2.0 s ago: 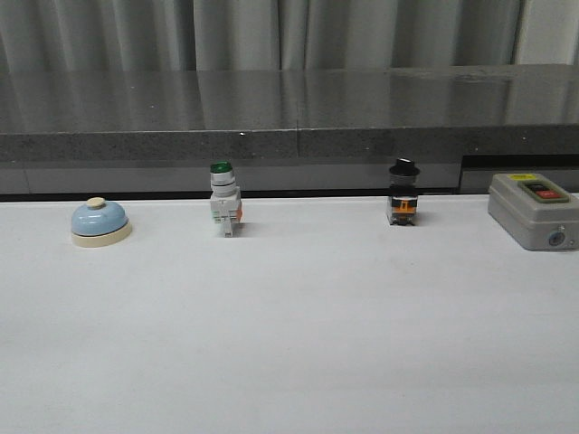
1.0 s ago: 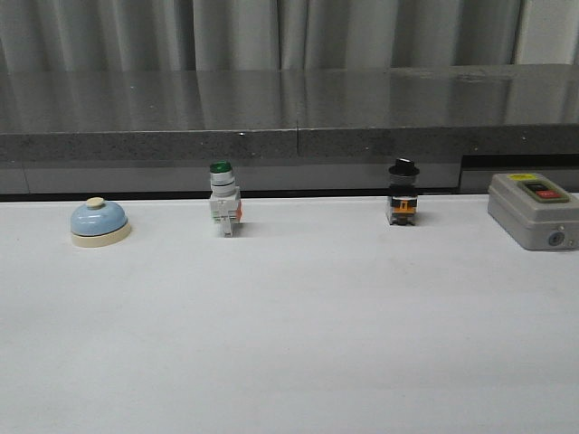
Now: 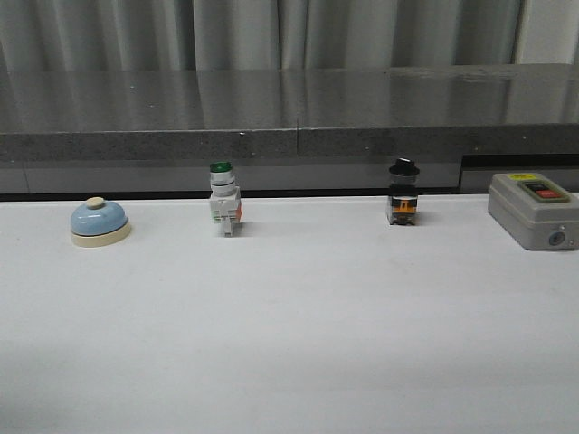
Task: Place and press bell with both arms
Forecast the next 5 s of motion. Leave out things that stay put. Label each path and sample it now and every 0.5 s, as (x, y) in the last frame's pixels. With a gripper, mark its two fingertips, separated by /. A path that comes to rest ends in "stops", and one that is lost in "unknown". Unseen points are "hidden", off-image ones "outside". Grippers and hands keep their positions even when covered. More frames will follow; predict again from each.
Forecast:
blue bell with cream base: (100, 223) (100, 223) (100, 223) (100, 223) (100, 223) (100, 223) (100, 223) (97, 223) (88, 209) (80, 141) (147, 116)
left gripper: outside outside outside (3, 118)/(90, 109) (36, 167)/(115, 161) (52, 198)/(127, 195) (57, 219)/(130, 216) (62, 227)/(126, 226) (62, 212)/(114, 212) (49, 144)/(107, 144) (113, 118)/(175, 121)

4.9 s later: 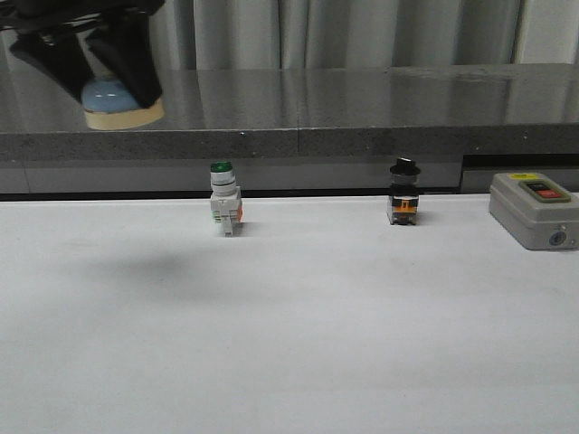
blue bell with cream base: (122, 102) (245, 172) (298, 237) (302, 262) (303, 263) (310, 283) (311, 288) stops
left gripper: (88, 105)/(150, 106) (213, 170)/(272, 180) (268, 233)/(324, 248) (272, 257)/(327, 275) (273, 258)/(329, 276) (269, 257)/(339, 278) (271, 176)/(347, 188) outside outside outside outside

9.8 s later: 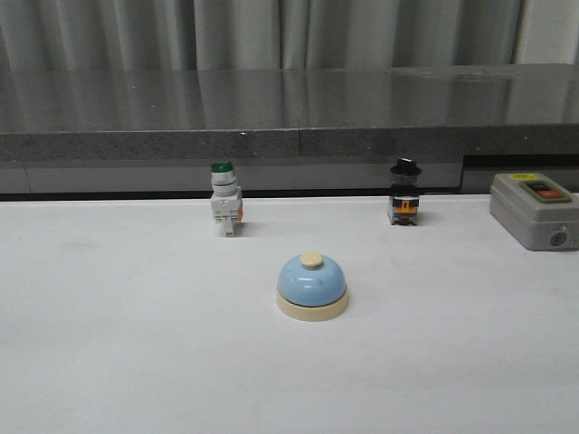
right gripper: outside (386, 189)/(396, 195) (354, 207)/(363, 213) (310, 235)/(319, 239) (313, 250)/(321, 253) (322, 254)/(331, 258) (414, 169)/(424, 175) (527, 62)/(538, 69) outside outside outside

